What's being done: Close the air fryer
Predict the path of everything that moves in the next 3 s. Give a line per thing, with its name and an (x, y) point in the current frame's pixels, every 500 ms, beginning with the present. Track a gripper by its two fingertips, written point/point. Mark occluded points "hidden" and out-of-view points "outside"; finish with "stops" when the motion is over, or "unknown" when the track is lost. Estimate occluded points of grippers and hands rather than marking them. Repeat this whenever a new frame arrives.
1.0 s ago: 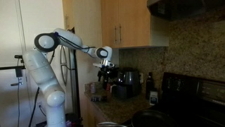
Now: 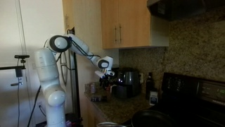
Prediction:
black air fryer basket: (123, 91) (123, 91) (123, 91) (124, 91) (124, 91) (126, 90) (128, 89)
robot gripper: (104, 88)/(107, 89) (106, 89)/(108, 89) (111, 89)/(113, 89) (113, 88)/(115, 88) (115, 87)/(117, 88) (118, 86)/(119, 87) (120, 85)/(122, 86)

